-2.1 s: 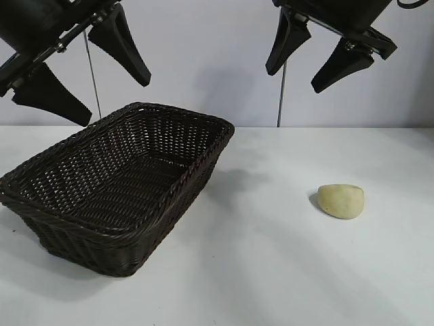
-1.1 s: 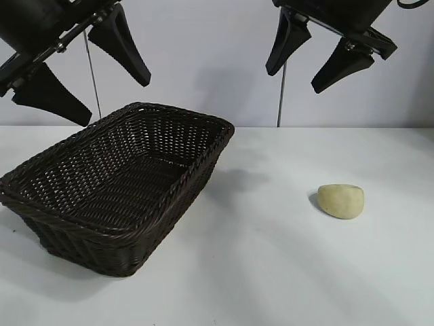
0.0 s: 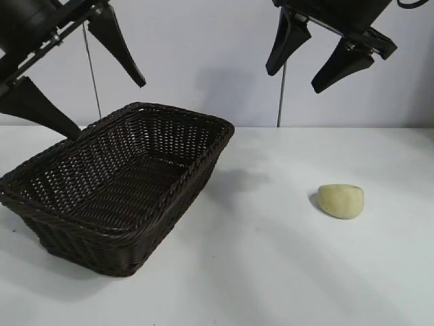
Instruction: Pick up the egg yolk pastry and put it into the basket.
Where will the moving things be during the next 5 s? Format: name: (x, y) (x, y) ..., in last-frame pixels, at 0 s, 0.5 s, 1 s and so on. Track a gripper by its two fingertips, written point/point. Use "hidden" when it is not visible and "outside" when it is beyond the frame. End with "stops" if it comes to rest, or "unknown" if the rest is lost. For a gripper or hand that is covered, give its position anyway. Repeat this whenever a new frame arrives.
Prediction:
dark wicker basket: (117, 186) (117, 186) (117, 186) (117, 186) (121, 185) (133, 183) (144, 181) (148, 175) (153, 151) (156, 134) (177, 151)
left gripper: (77, 137)/(143, 86) (25, 138)/(99, 89) (5, 164)/(75, 121) (5, 203)/(74, 152) (24, 228)/(84, 172) (45, 228)/(83, 191) (66, 228)/(82, 210) (68, 219)/(79, 206) (55, 182)/(67, 173) (46, 153)/(59, 147) (73, 154)/(86, 150)

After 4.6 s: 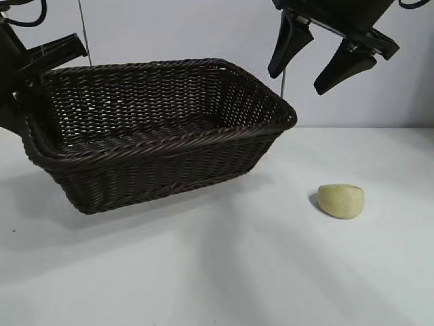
dark wicker basket: (157, 133) (180, 153) (192, 169) (189, 176) (187, 178) (189, 182) stops
left gripper: (46, 151)/(59, 145) (76, 154)/(89, 151) (93, 162)/(106, 159) (94, 171)/(107, 169) (88, 166)/(110, 165) (74, 157)/(115, 150) (55, 118)/(109, 101) (50, 78)/(107, 47) (59, 87)/(116, 47) (67, 99)/(122, 59) (78, 108)/(132, 69)
right gripper: (272, 76)/(318, 93) (272, 77)/(319, 94) (273, 78)/(319, 94) (273, 78)/(319, 94) (273, 78)/(319, 94) (273, 78)/(319, 94) (273, 78)/(319, 94) (273, 78)/(319, 94) (274, 79)/(321, 95) (276, 82)/(323, 97) (285, 86)/(333, 101)

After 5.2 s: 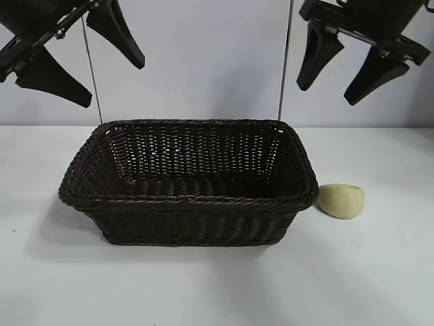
pale yellow egg yolk pastry: (341, 201) (341, 201) (341, 201) (341, 199) (344, 166) (349, 107) (308, 94) (239, 105) (213, 140) (212, 173) (213, 194)
left gripper: (88, 105)/(142, 67) (85, 106)/(139, 69) (84, 107)/(138, 70) (83, 108)/(138, 71) (83, 108)/(138, 72) (83, 109)/(138, 72) stops
right gripper: (302, 89)/(350, 103) (336, 136)/(386, 146) (344, 176)/(394, 185) (336, 197)/(369, 202) (343, 169)/(356, 166) (347, 110)/(361, 106) (305, 95)/(319, 93) (237, 108)/(251, 104) (211, 144)/(225, 137) (201, 154)/(226, 154) (193, 137)/(229, 141)

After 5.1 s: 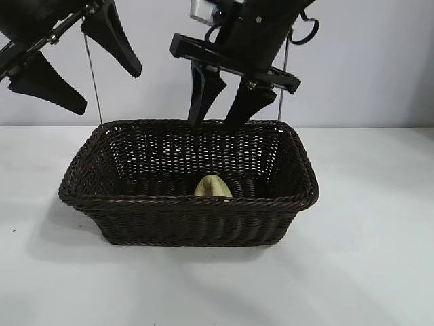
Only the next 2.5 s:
right gripper: (193, 126)/(229, 130) (246, 86)/(279, 92) (278, 60)/(312, 68) (293, 87)/(327, 94) (294, 95)/(329, 102) (292, 94)/(328, 102)

